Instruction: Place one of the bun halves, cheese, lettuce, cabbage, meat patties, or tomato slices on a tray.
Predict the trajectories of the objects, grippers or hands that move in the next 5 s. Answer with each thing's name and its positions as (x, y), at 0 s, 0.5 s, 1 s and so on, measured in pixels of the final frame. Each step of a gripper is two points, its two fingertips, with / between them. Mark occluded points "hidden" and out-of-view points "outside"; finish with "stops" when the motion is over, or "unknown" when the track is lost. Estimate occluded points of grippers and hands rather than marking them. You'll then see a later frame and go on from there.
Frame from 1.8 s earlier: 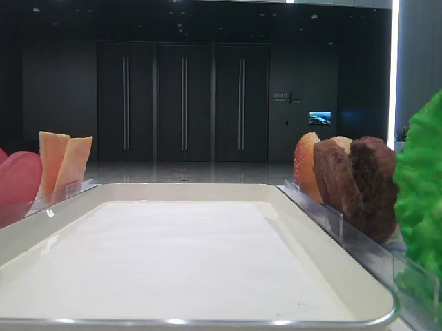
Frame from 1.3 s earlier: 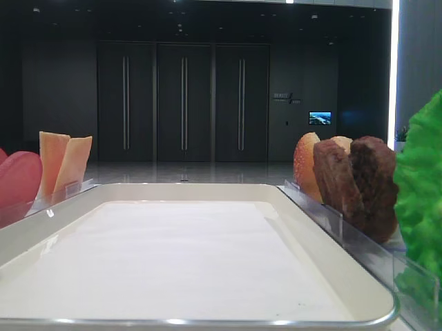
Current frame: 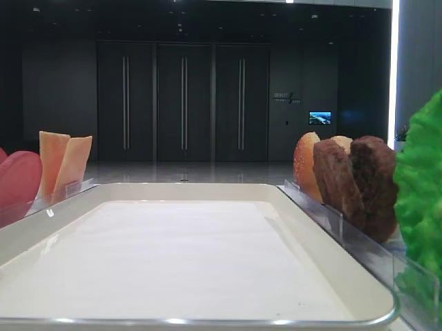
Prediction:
bottom bun half: hidden hidden hidden hidden hidden (182, 128) (179, 151) (176, 176) (174, 192) (175, 189) (181, 203)
robot's left gripper: outside outside outside outside (54, 91)/(70, 88) (172, 125)/(184, 117) (172, 143)/(181, 134) (170, 188)/(180, 180) (169, 187)/(179, 179) (171, 183)/(181, 175) (177, 199)/(186, 191)

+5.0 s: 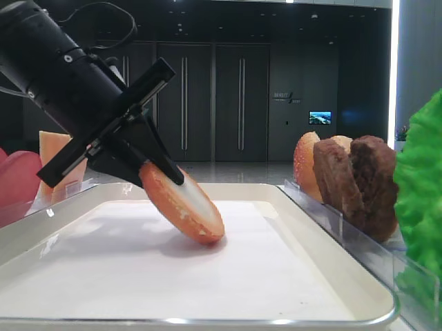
bottom bun half: (182, 203) (178, 207) (169, 218) (162, 238) stops
robot's left gripper: (177, 199)/(186, 191) (166, 214)/(206, 176) (121, 215)/(171, 179) (127, 130)/(172, 95) (8, 58)/(46, 54) outside outside stops

